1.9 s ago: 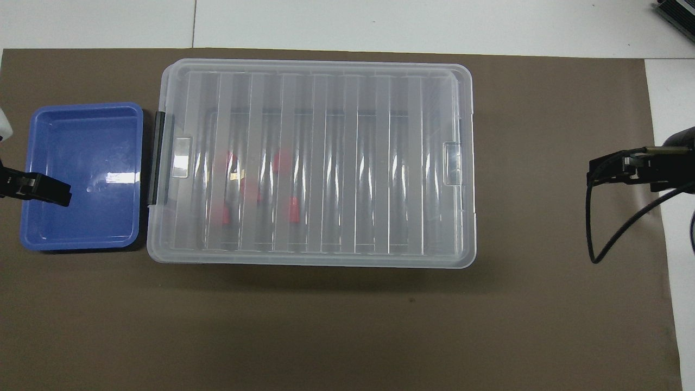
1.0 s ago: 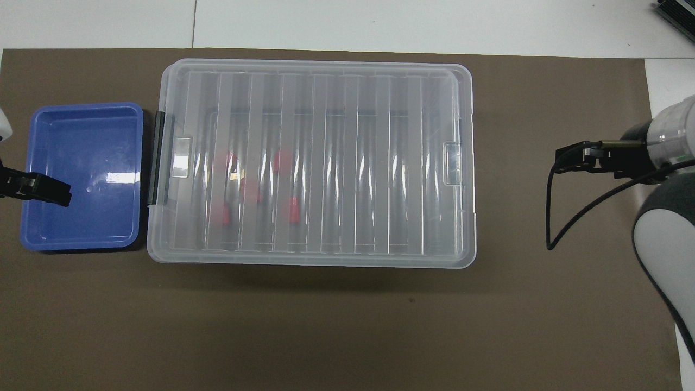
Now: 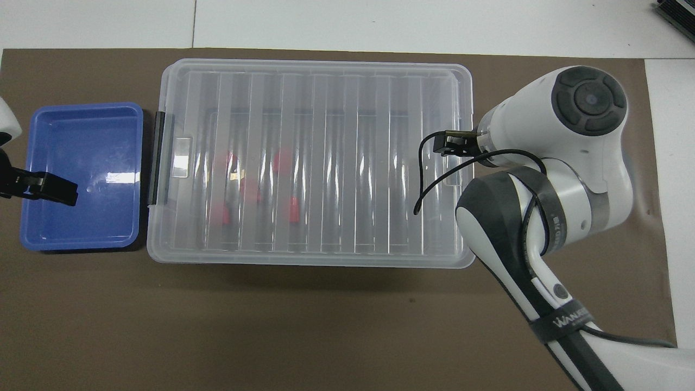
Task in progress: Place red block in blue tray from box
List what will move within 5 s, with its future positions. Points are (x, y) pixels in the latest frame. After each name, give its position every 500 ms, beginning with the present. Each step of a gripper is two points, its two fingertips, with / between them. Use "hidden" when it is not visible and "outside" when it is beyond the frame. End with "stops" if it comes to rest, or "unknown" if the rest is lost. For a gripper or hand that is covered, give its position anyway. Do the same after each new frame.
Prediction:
clear ribbed plastic lid: (315, 163) (315, 163) (317, 163) (348, 163) (393, 163) (434, 164) stops
robot's left gripper: (67, 198)/(8, 190) (87, 191)/(27, 191) (88, 189)/(29, 191) (88, 189)/(29, 191) (109, 184)/(50, 189) (178, 170)/(127, 186) (233, 152)/(189, 170) (256, 169)/(217, 183) (259, 185)/(223, 198) (268, 188)/(233, 200) (266, 192)/(238, 201)
robot's right gripper: (494, 158)/(449, 152) (495, 158)/(452, 153) (508, 156)/(465, 155) (533, 149)/(490, 153) (571, 144)/(528, 152) (614, 144)/(572, 155) (617, 144)/(575, 155) (633, 155)/(587, 162) (644, 169)/(592, 169) (654, 165)/(597, 164) (643, 163)/(586, 161)

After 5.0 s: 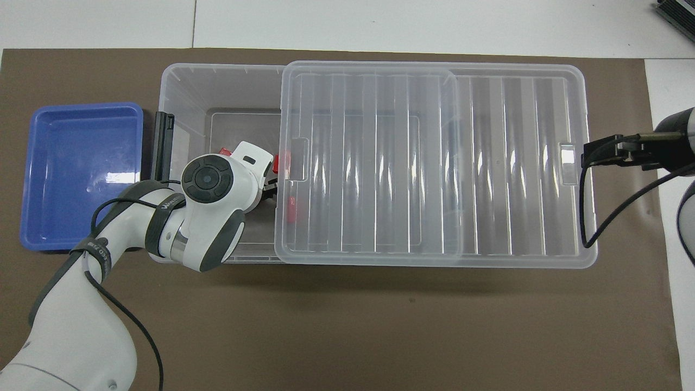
red block: hidden hidden (239, 187) (138, 173) (53, 164) (64, 175) (79, 185) (88, 189) (94, 192) stops
robot's left gripper: (266, 192)/(238, 201) (259, 193)/(246, 198) (234, 187)/(219, 191) (154, 178)/(136, 181) (45, 177)/(27, 176) (72, 186)/(56, 185) (84, 195)/(69, 195) (101, 200)/(87, 201) (105, 201)/(91, 202) (116, 202)/(79, 205) (95, 194)/(53, 197)
robot's right gripper: (643, 163)/(586, 161) (645, 163)/(587, 161) (649, 168)/(591, 166) (651, 172)/(592, 170) (658, 178)/(598, 175) (662, 182)/(602, 178) (662, 182)/(601, 178) (665, 165)/(609, 158) (662, 151)/(616, 145) (618, 149)/(615, 148) (610, 149)/(610, 149)

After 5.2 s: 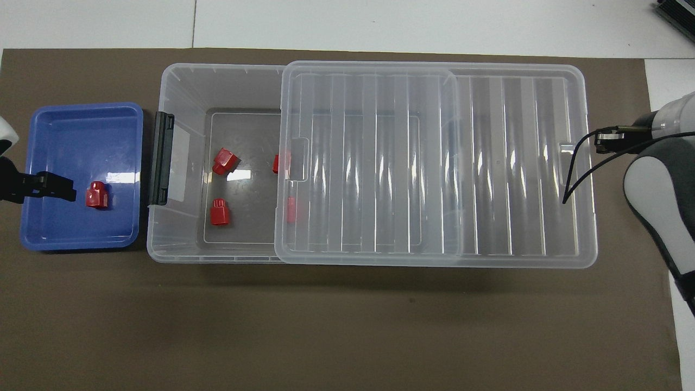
clear ribbed plastic lid: (435, 164) (427, 164) (380, 164) (339, 163) (324, 163) (319, 163) stops
robot's left gripper: (70, 194)/(23, 197) (34, 209)/outside (65, 207)/(11, 204) (50, 202)/outside (56, 200)/outside (55, 195)/outside (51, 196)/outside stops
robot's right gripper: (602, 148)/(601, 148) (578, 149)/(578, 149) (546, 153)/(546, 153) (497, 160)/(497, 160) (484, 163)/(483, 163) (476, 165)/(476, 165) (481, 163)/(480, 163) (548, 166)/(546, 166) (622, 184)/(582, 180) (666, 178)/(607, 172) (666, 180)/(607, 174)

